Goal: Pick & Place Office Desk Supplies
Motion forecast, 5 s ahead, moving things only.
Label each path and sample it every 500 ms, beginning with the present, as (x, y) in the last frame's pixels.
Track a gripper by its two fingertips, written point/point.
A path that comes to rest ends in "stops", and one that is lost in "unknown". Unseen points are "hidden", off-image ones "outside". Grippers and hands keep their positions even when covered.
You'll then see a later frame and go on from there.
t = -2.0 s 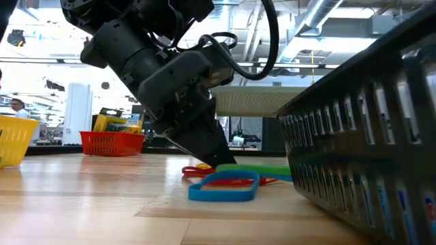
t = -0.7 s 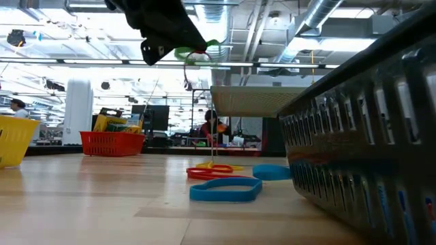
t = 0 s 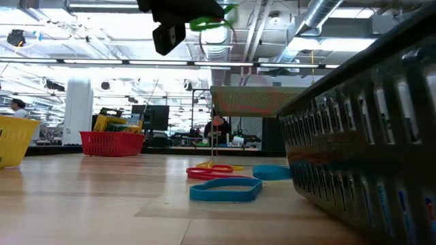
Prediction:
green rubber band: (215, 19) (271, 160) (283, 168) (283, 168) (283, 168) (283, 168) (283, 168) (275, 149) (275, 119) (277, 103) (280, 96)
red rubber band: (235, 71) (208, 174) stops
robot's left gripper: (223, 18)/(223, 17) (214, 39)/(215, 31) (197, 74)/(197, 63) (269, 114)/(272, 108) (275, 146)/(276, 144) (280, 157)/(282, 157) (280, 168)/(282, 168) (287, 148)/(287, 148) (289, 68)/(290, 67) (282, 79)/(282, 79) (292, 63)/(292, 62)

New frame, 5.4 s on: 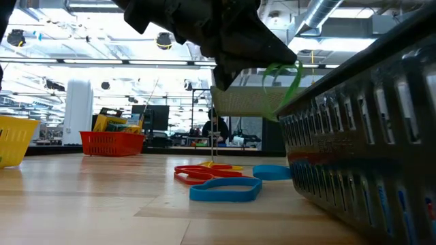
green rubber band: (281, 91) (283, 86) (284, 82) (243, 68) (137, 41) hidden hidden hidden hidden hidden hidden
robot's left gripper: (293, 59)/(293, 59) (295, 57)/(295, 56) (298, 51)/(298, 49) (290, 48)/(290, 47) (154, 18)/(154, 18) (43, 25)/(43, 25) outside outside (72, 34)/(69, 9) (189, 12)/outside (210, 59)/(200, 47)

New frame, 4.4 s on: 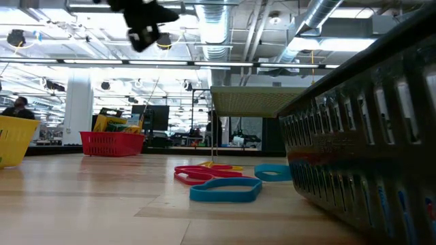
red rubber band: (208, 174) (208, 174) (208, 174) (208, 174) (207, 174) (204, 158) (194, 83) (83, 45) hidden hidden hidden
robot's left gripper: (177, 15)/outside (208, 36)/(199, 21) (226, 132)/(218, 131) (225, 165)/(219, 167) (219, 169)/(216, 169) (224, 157)/(224, 157) (223, 51)/(223, 51) (109, 35)/(109, 35) outside outside (30, 45)/(29, 14)

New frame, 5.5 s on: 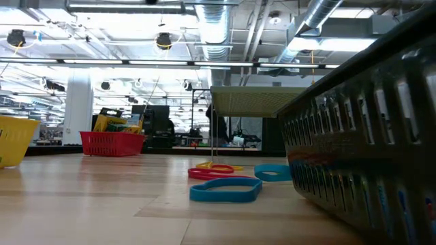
red rubber band: (217, 174) (217, 174) (217, 174) (217, 174) (217, 174) (216, 173) (221, 154) (175, 104) (76, 65) (14, 60) (3, 90)
robot's left gripper: outside (227, 13)/outside (222, 139)/(216, 137) (229, 162)/(225, 162) (203, 186)/(198, 187) (206, 186)/(206, 186) (227, 142)/(227, 142) (196, 34)/(196, 34) (91, 1)/(91, 1) (11, 21)/(11, 21) outside

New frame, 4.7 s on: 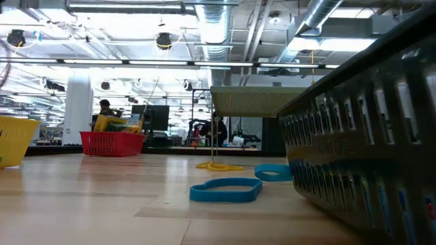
red rubber band: (2, 65) (3, 99) hidden hidden hidden hidden hidden hidden hidden hidden hidden
yellow rubber band: (219, 167) (219, 167) (219, 167) (219, 167) (219, 167) (219, 167) (219, 167) (220, 167) (220, 167) (177, 123) hidden
robot's left gripper: outside outside outside (171, 7)/outside (191, 120)/(185, 116) (222, 145)/(227, 146) (209, 149)/(221, 145) (206, 166)/(219, 161) (215, 172)/(216, 172) (192, 88)/(192, 88) outside

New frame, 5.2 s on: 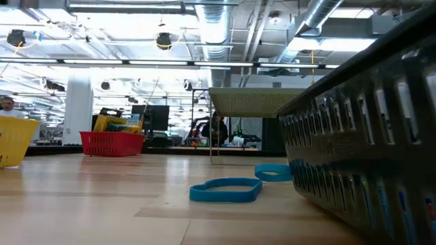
robot's left gripper: outside outside (67, 27)/outside (198, 86)/(198, 86) (210, 122)/(210, 122) (215, 117)/(215, 117) (217, 114)/(217, 114) (218, 109)/(218, 109) (167, 10)/outside outside outside

